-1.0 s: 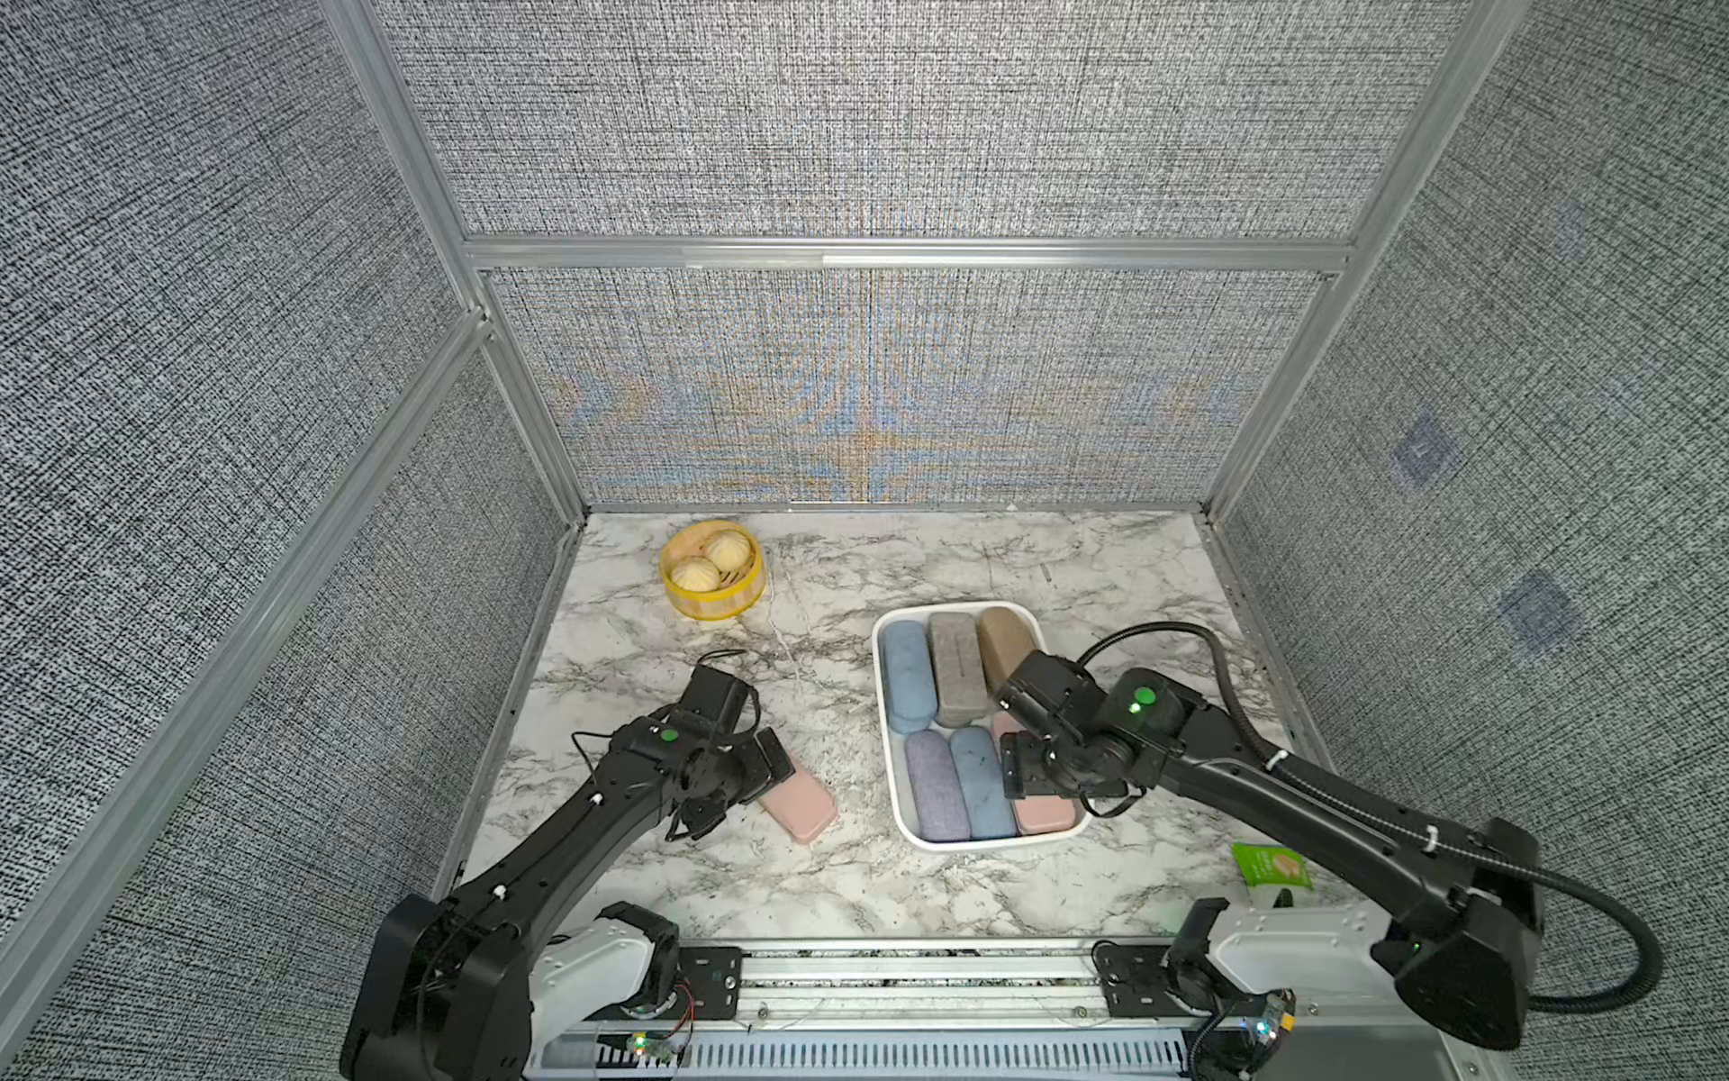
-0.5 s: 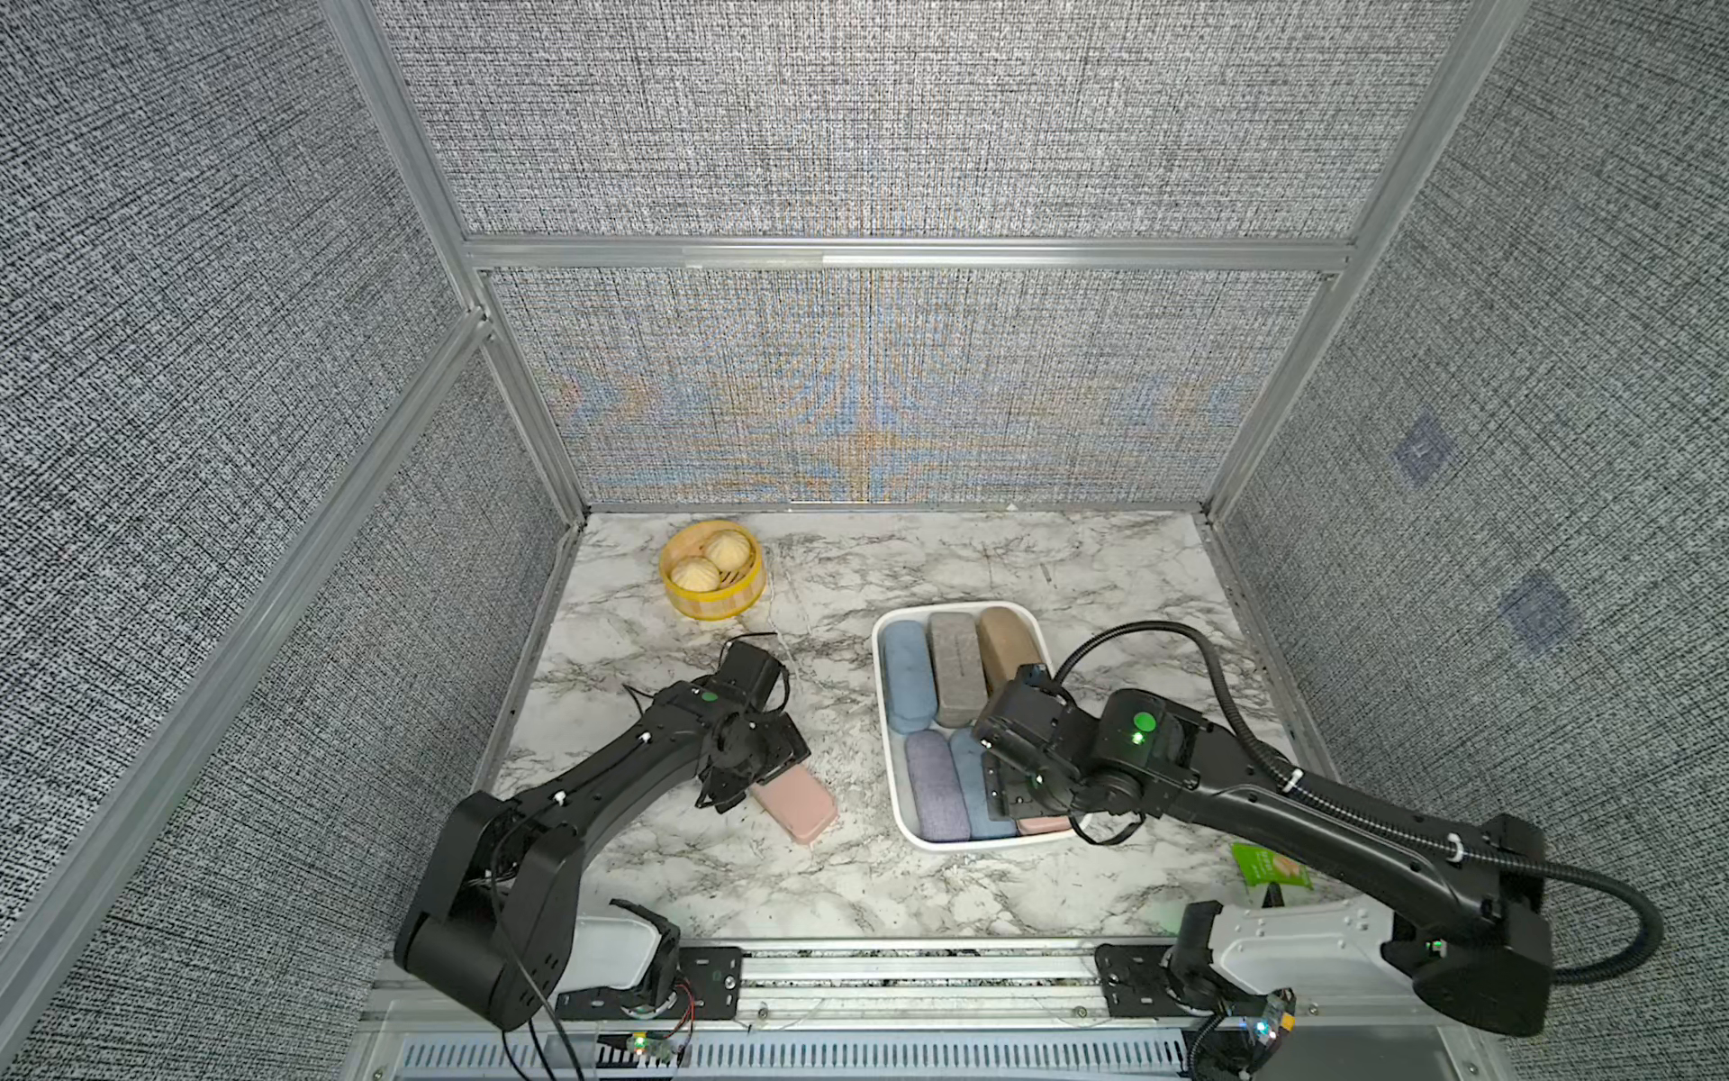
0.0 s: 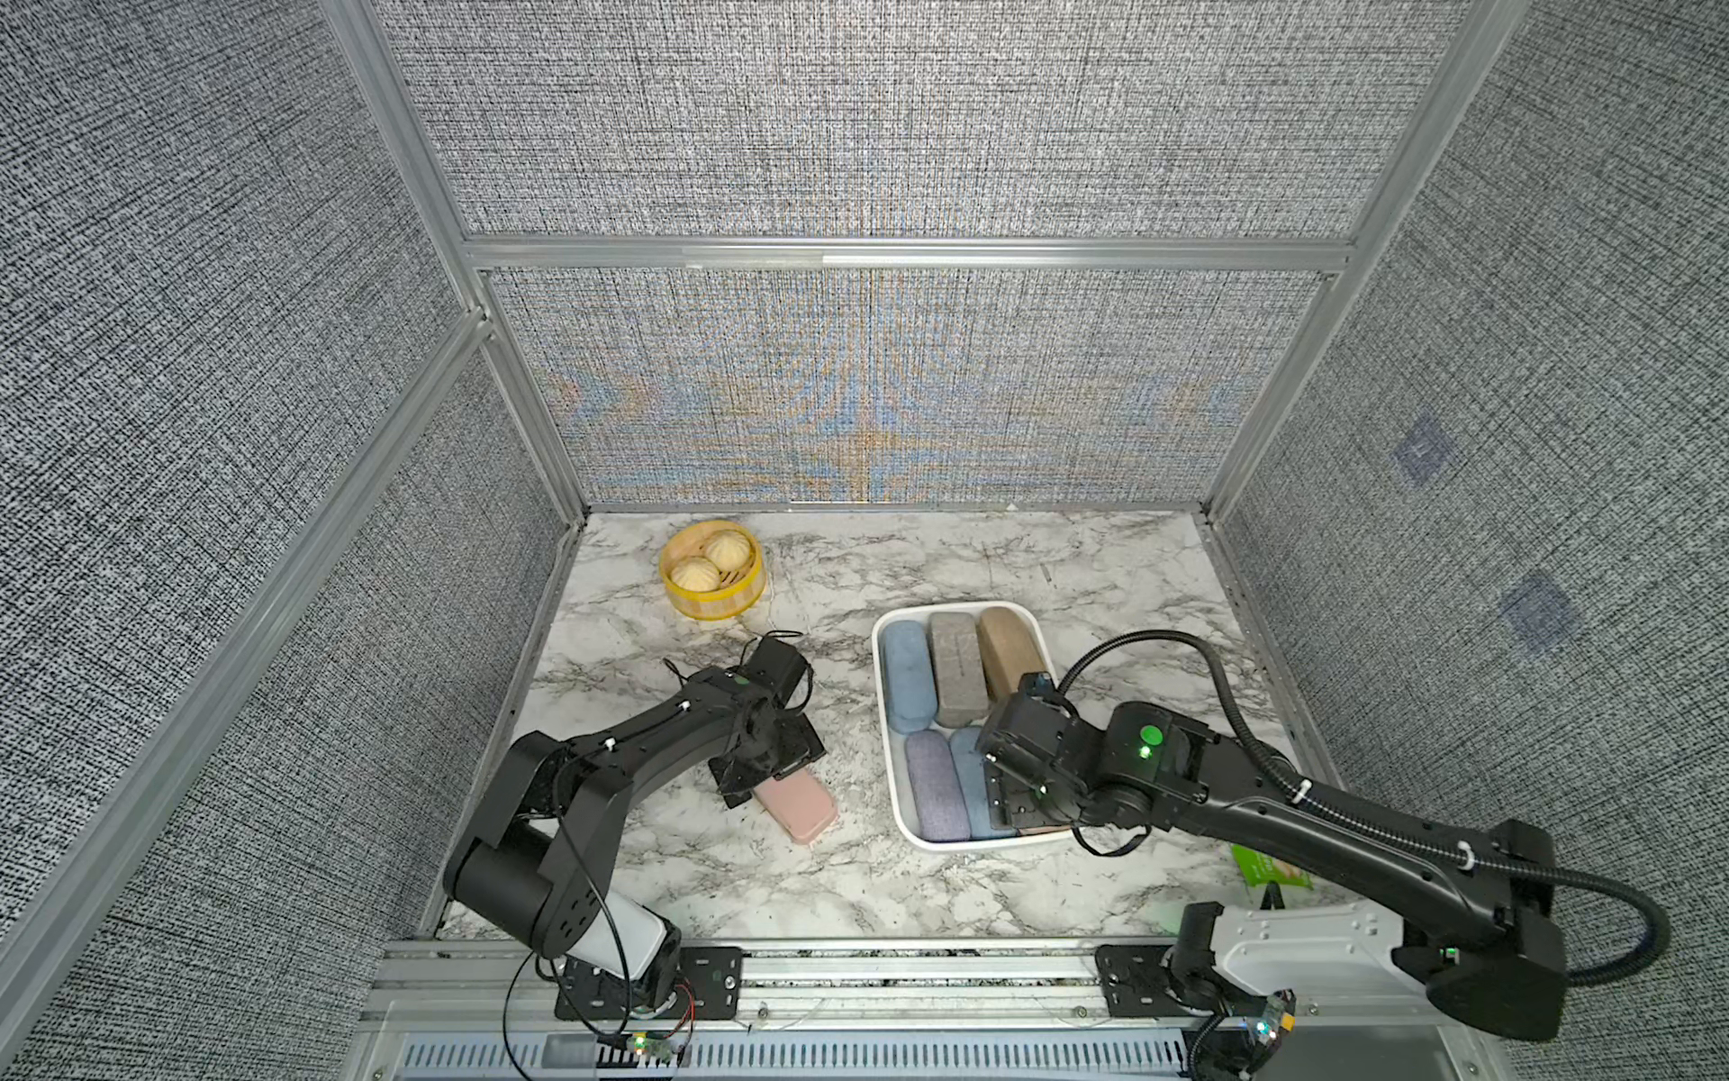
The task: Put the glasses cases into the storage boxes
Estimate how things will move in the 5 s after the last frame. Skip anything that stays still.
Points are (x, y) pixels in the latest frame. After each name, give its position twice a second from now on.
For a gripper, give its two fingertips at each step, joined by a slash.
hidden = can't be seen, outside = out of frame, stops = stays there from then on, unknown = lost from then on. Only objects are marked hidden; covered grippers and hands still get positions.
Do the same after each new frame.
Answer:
pink glasses case: (789, 795) (786, 803) (832, 746) (937, 732) (973, 773) stops
robot's left gripper: (752, 793)/(810, 760) (756, 796)/(801, 770) (801, 729)/(848, 705) (909, 707)/(961, 695) (947, 759)/(999, 752) (947, 775)/(998, 766) (941, 774)/(1003, 764) (852, 663)/(934, 661) (615, 669)/(681, 664) (602, 680)/(672, 666) (613, 660)/(681, 647)
robot's right gripper: (992, 797)/(1058, 792) (1003, 782)/(1061, 780) (1047, 763)/(1106, 770) (1119, 760)/(1182, 775) (1137, 774)/(1201, 791) (1132, 783)/(1195, 800) (1124, 772)/(1192, 791) (1108, 701)/(1196, 720) (1133, 684)/(1209, 699) (1099, 668)/(1168, 672) (1088, 652)/(1152, 653)

